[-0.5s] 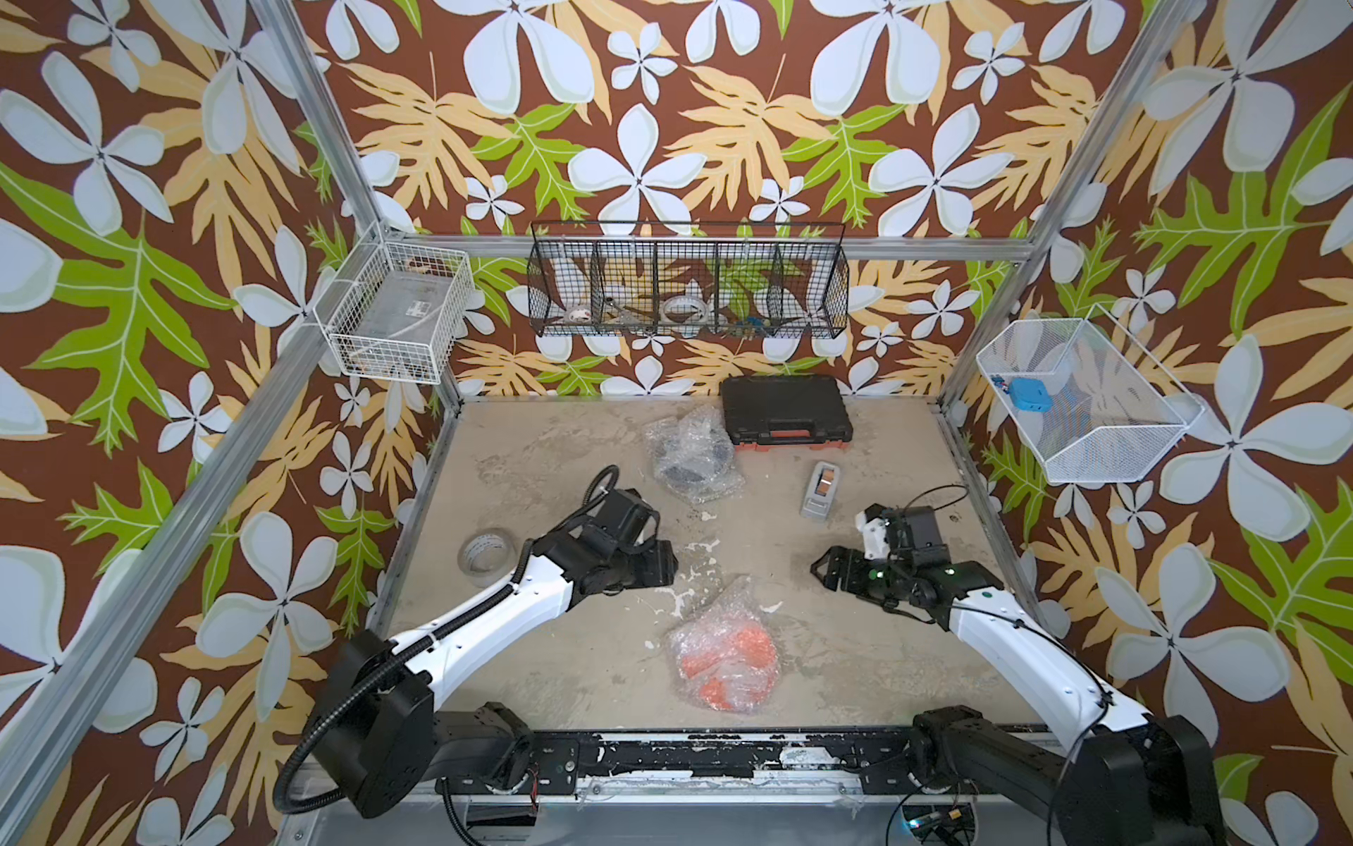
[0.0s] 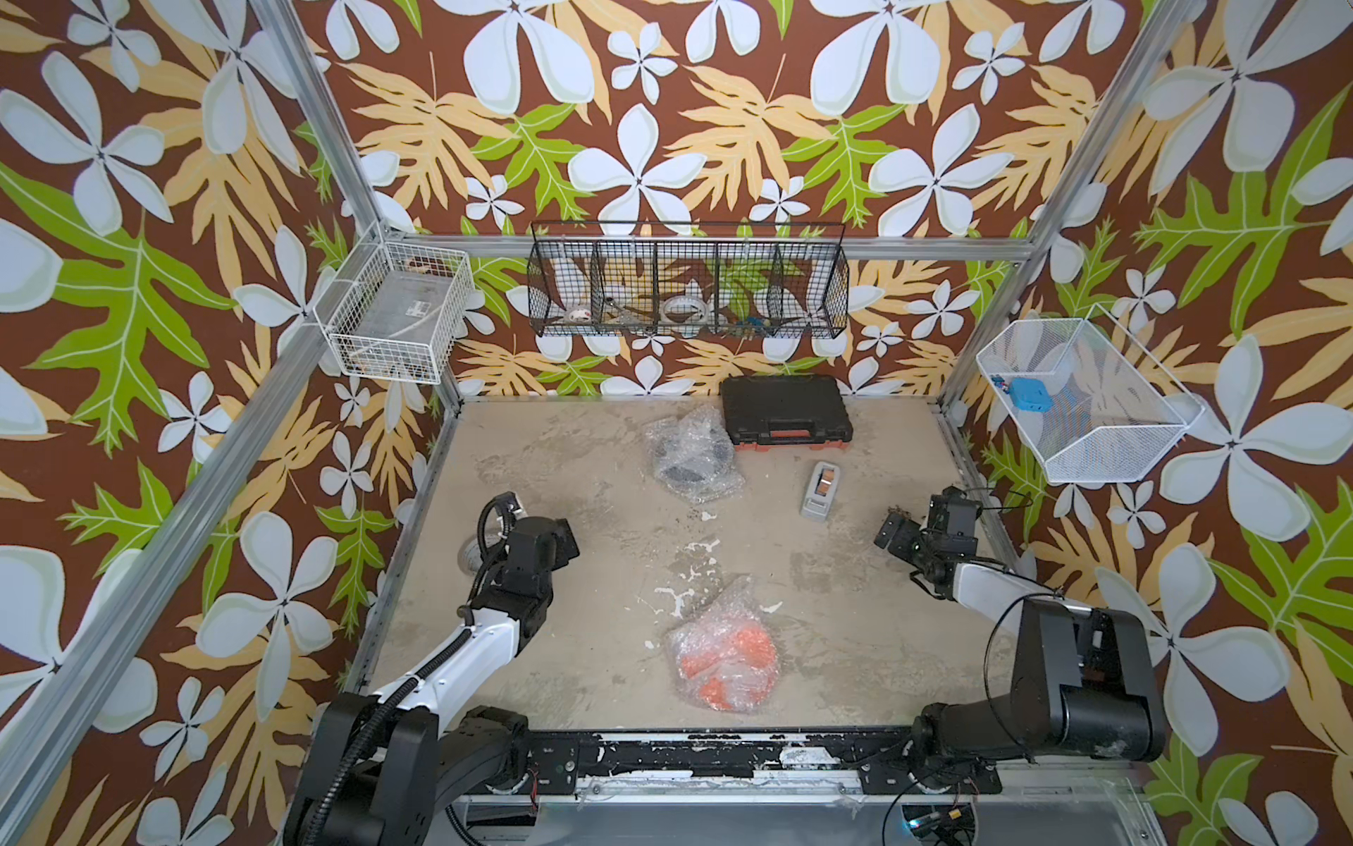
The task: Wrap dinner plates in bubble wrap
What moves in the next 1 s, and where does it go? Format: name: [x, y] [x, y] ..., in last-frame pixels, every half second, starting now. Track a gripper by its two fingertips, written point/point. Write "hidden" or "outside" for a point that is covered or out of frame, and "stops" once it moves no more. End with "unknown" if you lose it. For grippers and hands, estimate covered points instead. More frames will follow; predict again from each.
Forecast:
robot's right gripper: [885, 527]/[932, 551] [873, 522]/[926, 531] [872, 514]/[926, 521]

